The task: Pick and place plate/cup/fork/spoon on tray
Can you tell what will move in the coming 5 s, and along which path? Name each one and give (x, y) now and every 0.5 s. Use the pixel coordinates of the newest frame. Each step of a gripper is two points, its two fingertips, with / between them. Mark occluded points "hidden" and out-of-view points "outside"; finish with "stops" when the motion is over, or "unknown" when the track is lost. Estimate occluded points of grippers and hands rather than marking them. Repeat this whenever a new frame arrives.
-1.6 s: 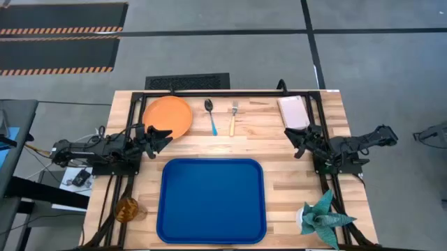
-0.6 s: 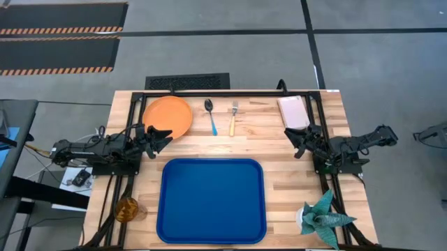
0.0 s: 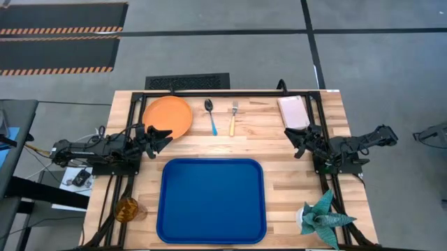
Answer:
robot's left gripper: (173, 132)/(173, 138) (172, 131)/(173, 136) (171, 129)/(171, 131) (168, 124)/(165, 122) (157, 111)/(152, 113) (154, 106)/(160, 110) (147, 108)/(156, 110) (153, 158)/(155, 166) (130, 189)/(131, 202) (124, 184)/(124, 198) (126, 185)/(127, 198)
robot's right gripper: (284, 132)/(286, 129) (285, 130)/(287, 127) (285, 129)/(286, 128) (293, 120)/(293, 119) (313, 101)/(312, 96) (282, 104)/(290, 97) (239, 108)/(248, 103) (217, 135)/(223, 126) stops

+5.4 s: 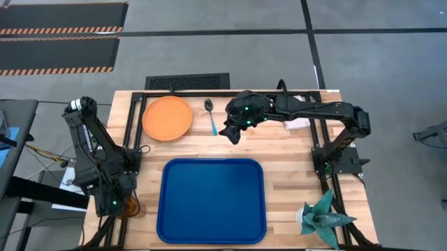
amber glass cup: (129, 208) (129, 204) (135, 201) (151, 190) (160, 183) (166, 178) (169, 175) (171, 169) (171, 167) (169, 168) (168, 169)
robot's left gripper: (124, 192)/(125, 199) (119, 196)/(119, 196) (122, 195)/(122, 195) (142, 186)/(142, 186) (157, 168)/(157, 168) (159, 163)/(159, 163) (165, 166)/(165, 166) (168, 159)/(168, 159) (168, 156)/(168, 156) (167, 159)/(167, 159) (165, 160)/(165, 161)
robot's right gripper: (218, 134)/(224, 124) (218, 134)/(224, 124) (219, 133)/(224, 123) (220, 132)/(225, 122) (230, 116)/(232, 107) (273, 91)/(273, 80) stops

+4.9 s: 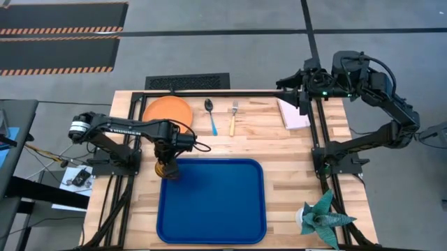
orange plate: (168, 118) (168, 118) (168, 118) (168, 118) (168, 118) (168, 118) (169, 117) (177, 117) (184, 114) (185, 107) (187, 104)
robot's left gripper: (164, 160)/(165, 161) (167, 155)/(170, 161) (168, 138)/(175, 148) (150, 119)/(161, 123) (144, 127)/(155, 126) (145, 133)/(154, 128) (151, 136)/(159, 131) (160, 130)/(160, 130) (162, 124)/(162, 124) (163, 114)/(163, 114) (166, 110)/(166, 110)
robot's right gripper: (273, 93)/(276, 83) (273, 93)/(276, 83) (273, 94)/(275, 83) (264, 95)/(268, 84) (260, 96)/(264, 86) (260, 96)/(264, 86) (260, 96)/(264, 86) (259, 99)/(263, 88) (254, 98)/(260, 89) (232, 97)/(240, 90) (212, 96)/(220, 91)

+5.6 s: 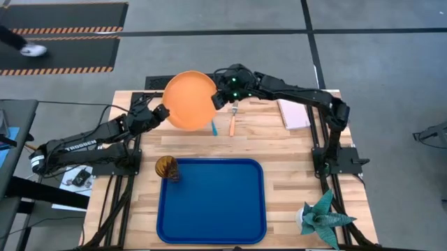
orange plate: (190, 100) (192, 91) (209, 69) (220, 91) (222, 162) (221, 200) (215, 205) (209, 210) (205, 212) (207, 210) (209, 207)
robot's left gripper: (168, 110)/(168, 110) (174, 110)/(175, 109) (176, 103)/(179, 101) (175, 101)/(178, 101) (161, 89)/(167, 90) (162, 91)/(167, 92) stops
robot's right gripper: (211, 98)/(215, 96) (215, 88)/(215, 88) (234, 68)/(235, 68) (255, 78)/(255, 78) (243, 145)/(243, 144) (236, 177)/(236, 176) (228, 193)/(228, 193) (222, 193)/(222, 193) (227, 194)/(228, 194) (229, 193)/(230, 192) (228, 193)/(231, 191)

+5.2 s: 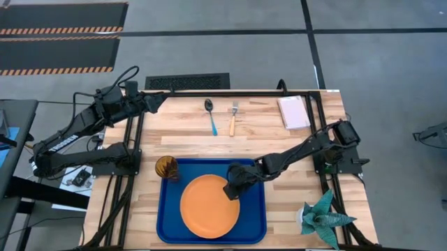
orange plate: (210, 206) (209, 206) (208, 206) (206, 207) (198, 206) (193, 206) stops
robot's left gripper: (163, 92)/(168, 93) (163, 92)/(168, 93) (163, 93)/(168, 94) (162, 95)/(167, 95) (161, 96)/(167, 95) (162, 97)/(167, 96) (163, 96)/(168, 95) (162, 96)/(168, 95) (173, 101)/(178, 102) (183, 92)/(189, 95) (181, 90)/(186, 94)
robot's right gripper: (224, 192)/(230, 188) (223, 189)/(229, 183) (253, 194)/(254, 193) (240, 204)/(240, 204) (230, 205)/(230, 205) (233, 198)/(233, 197) (236, 167)/(241, 159) (219, 144)/(227, 138) (230, 123)/(239, 118) (253, 115)/(264, 113) (240, 127)/(250, 126)

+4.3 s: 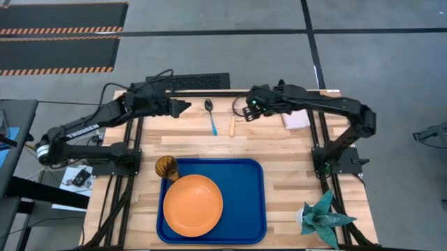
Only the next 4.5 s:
fork with yellow handle: (233, 119) (233, 119) (233, 119) (233, 119) (233, 119) (234, 119) (238, 124) (248, 161) (248, 193) (250, 197)
robot's left gripper: (185, 100)/(190, 102) (183, 90)/(188, 94) (177, 90)/(182, 95) (174, 92)/(179, 96) (173, 91)/(178, 96) (173, 92)/(178, 96) (173, 92)/(178, 96) (171, 90)/(177, 94) stops
robot's right gripper: (252, 111)/(263, 108) (246, 121)/(256, 120) (232, 128)/(242, 129) (226, 124)/(236, 124) (225, 128)/(235, 129) (231, 130)/(232, 130) (235, 130)/(236, 129) (248, 173)/(250, 173) (248, 209)/(250, 209) (250, 211)/(252, 211)

